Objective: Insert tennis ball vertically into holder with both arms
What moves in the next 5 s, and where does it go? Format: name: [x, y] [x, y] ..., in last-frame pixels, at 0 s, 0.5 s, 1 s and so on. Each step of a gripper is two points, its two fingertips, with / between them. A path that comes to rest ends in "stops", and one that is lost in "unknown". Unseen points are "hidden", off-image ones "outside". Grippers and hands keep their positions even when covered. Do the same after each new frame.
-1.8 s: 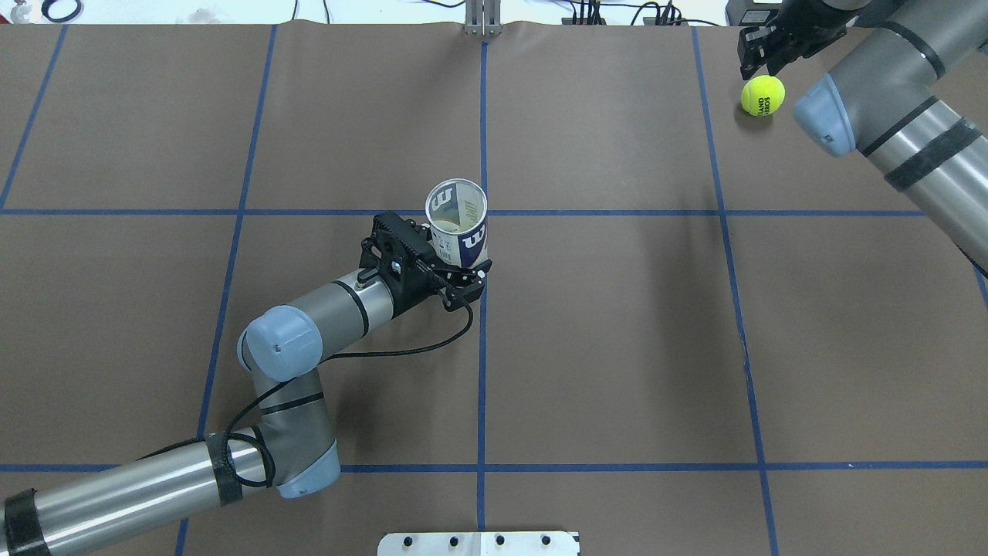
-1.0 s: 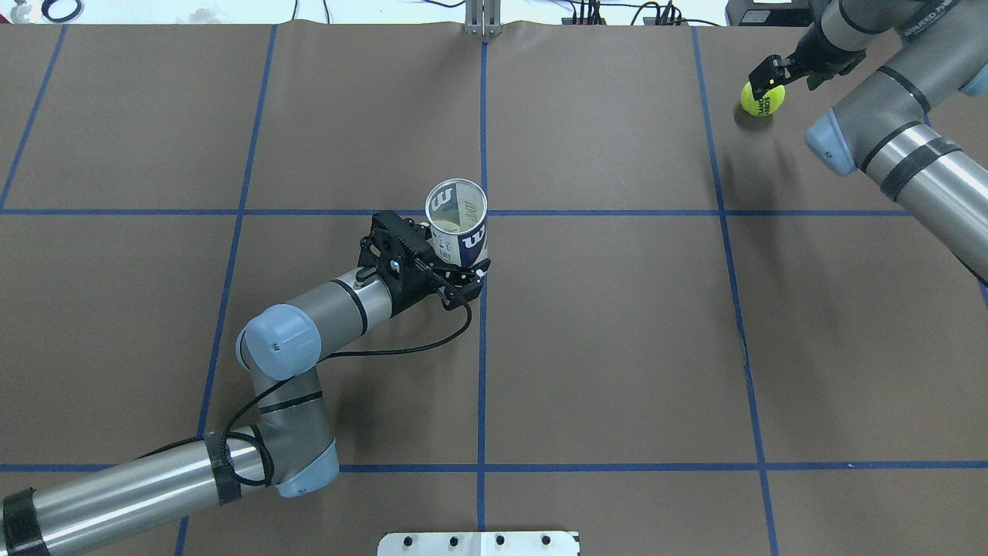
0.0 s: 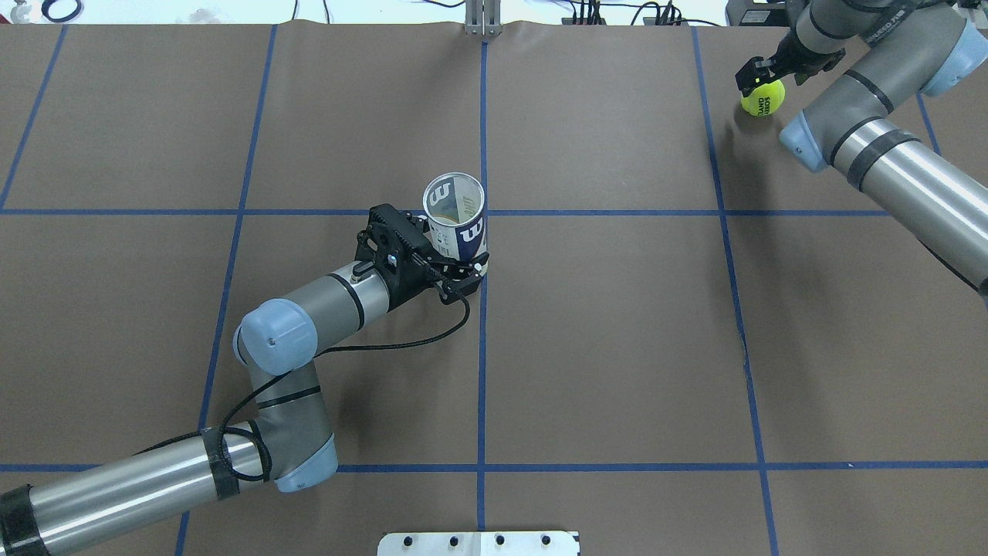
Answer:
yellow tennis ball: [761, 96] [761, 82] [760, 69] [760, 55] [731, 23] [682, 21] [625, 38] [575, 60] [535, 80] [480, 126] [447, 168]
robot's right gripper: [748, 94]/[797, 82] [743, 112]/[792, 99] [749, 111]/[786, 102] [744, 74]/[778, 66] [708, 35]/[745, 32] [659, 30]/[697, 34] [603, 48]/[642, 56] [542, 72]/[584, 85] [512, 87]/[556, 102] [441, 127]/[489, 143] [415, 183]/[462, 196]

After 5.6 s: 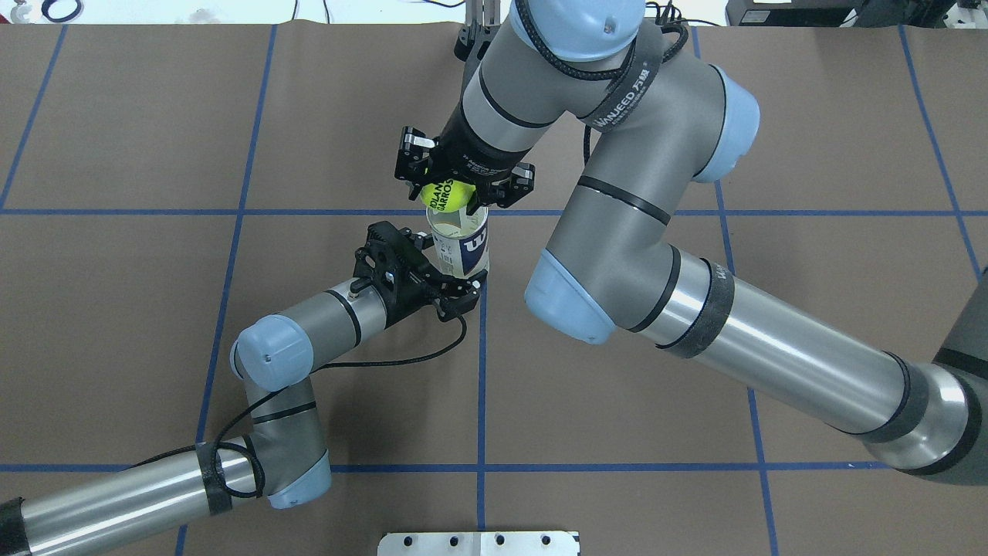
yellow tennis ball: [449, 188] [456, 220] [460, 241] stops
robot's left gripper: [445, 236]/[485, 273] [443, 237]/[483, 274] [442, 237]/[482, 274] [435, 239]/[474, 277] [390, 258]/[427, 299] [314, 272]/[344, 317] [190, 192]/[232, 221] [58, 128]/[111, 153] outside/[21, 141] outside outside
robot's right gripper: [417, 196]/[469, 210] [411, 196]/[482, 217] [409, 196]/[480, 216] [409, 196]/[481, 217] [417, 195]/[488, 216] [456, 169]/[532, 195] [561, 151]/[638, 174] [749, 145]/[821, 142] [967, 144]/outside outside outside

